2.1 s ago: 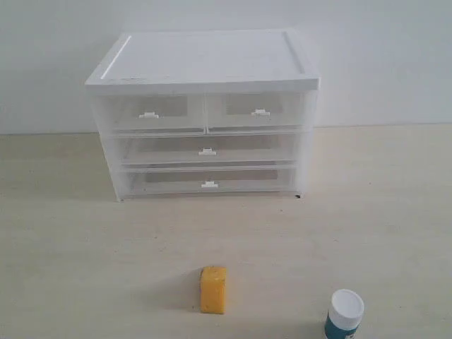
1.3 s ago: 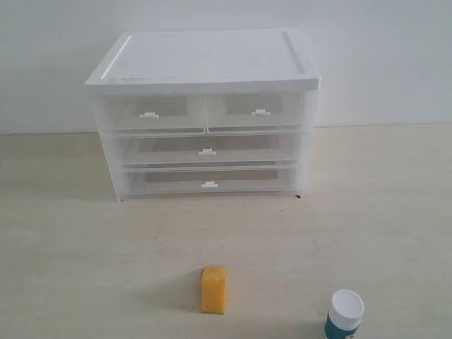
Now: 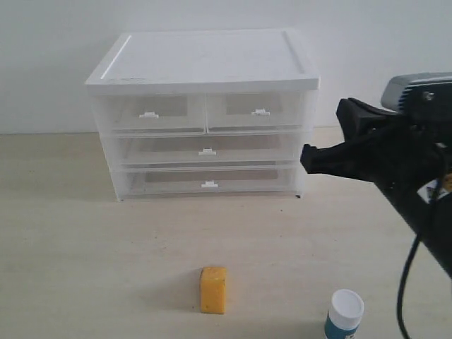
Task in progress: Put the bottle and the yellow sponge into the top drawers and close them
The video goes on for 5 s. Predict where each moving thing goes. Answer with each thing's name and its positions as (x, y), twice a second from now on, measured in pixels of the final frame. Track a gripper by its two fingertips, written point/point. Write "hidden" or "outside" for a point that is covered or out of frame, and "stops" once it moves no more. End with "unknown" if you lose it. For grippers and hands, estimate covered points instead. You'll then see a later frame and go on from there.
small clear plastic drawer: (256, 111) (256, 111) (256, 111) (256, 111) (256, 111) (256, 111) (260, 114) (266, 124) (271, 135) (273, 139) (273, 139)
robot's right gripper: (342, 106)/(342, 106) (293, 138)/(293, 138) (243, 132)/(283, 129) (240, 127)/(278, 127) (243, 116)/(280, 115) (254, 112)/(278, 112) (256, 115)/(275, 114) (259, 135)/(279, 134) (268, 159)/(290, 157) (265, 163)/(297, 161) (251, 191)/(308, 179)

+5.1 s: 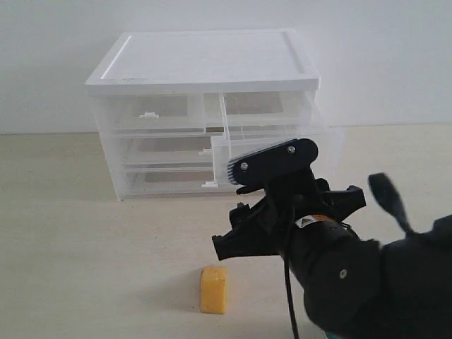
teal bottle with white cap: (344, 317) (344, 317) hidden hidden (344, 317) (344, 317) hidden (335, 319) (316, 260) (296, 200) (266, 113)
robot's right gripper: (245, 207)/(293, 190) (265, 215)/(265, 215) (167, 293)/(167, 293) (240, 337)/(240, 337) (334, 267)/(342, 257) (329, 319)/(366, 270) outside/(362, 305) outside/(354, 321) (338, 320)/(353, 298) (314, 239)/(329, 214) (272, 122)/(292, 106)

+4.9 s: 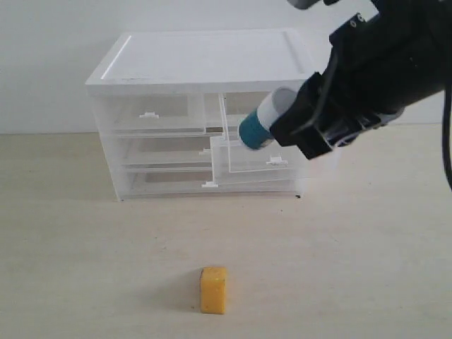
teal bottle with white cap: (267, 119) (261, 90) (260, 112) (241, 139) (241, 139) (246, 138) (254, 142) (256, 150) (256, 150) (256, 150) (248, 122)
small clear plastic drawer: (273, 139) (273, 139) (273, 139) (272, 140) (272, 140) (272, 140) (272, 140) (273, 140) (273, 140) (273, 140) (261, 120)
robot's right gripper: (277, 133)/(296, 114) (270, 92)/(286, 92) (262, 110)/(278, 117) (258, 85)/(289, 96) (230, 100)/(230, 100) (243, 117)/(243, 117) (276, 118)/(276, 118) (311, 92)/(311, 92) (295, 156)/(295, 156) (278, 162)/(278, 162) (269, 118)/(269, 118)

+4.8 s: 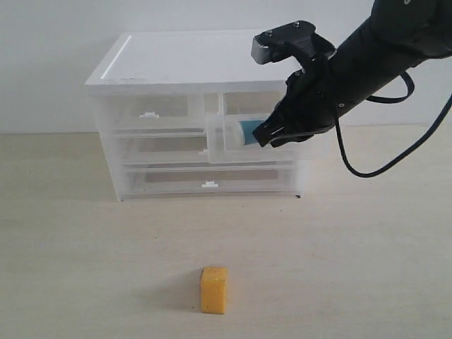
teal bottle with white cap: (249, 132) (246, 107) stops
small clear plastic drawer: (264, 126) (256, 111) stops
robot's right gripper: (271, 139)/(271, 139) (268, 112)/(268, 112) (268, 116)/(268, 116) (355, 121)/(355, 121) outside outside outside outside outside outside outside

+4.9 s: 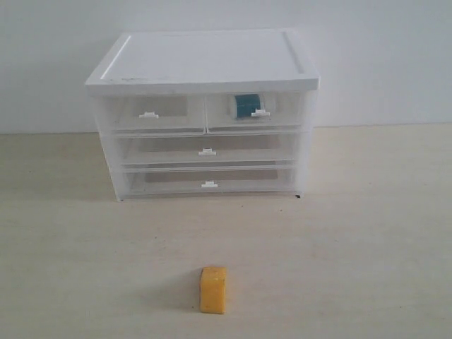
robot's left gripper: outside outside outside outside (65, 123)/(68, 123) (139, 129)/(142, 130) (126, 119)/(167, 125) (123, 126)/(163, 130) (122, 105)/(162, 107) (122, 116)/(161, 116) (127, 115)/(166, 117)

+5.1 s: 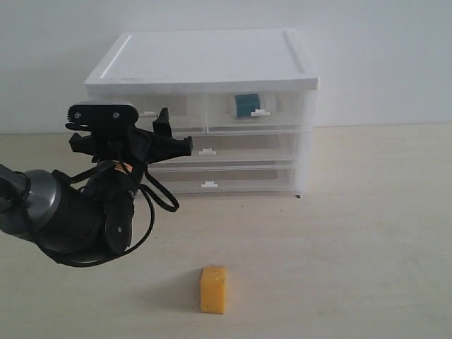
small clear plastic drawer: (152, 113) (151, 113) (143, 121) (137, 132) (138, 138) (137, 141) stops
robot's left gripper: (127, 112)/(165, 113) (137, 109)/(157, 110) (132, 121)/(153, 122) (127, 145)/(150, 146) (127, 156)/(152, 156) (115, 161)/(164, 161) (117, 188)/(173, 191) (138, 190)/(189, 205) (133, 90)/(138, 92) (219, 138)/(222, 141) (226, 261)/(228, 265)

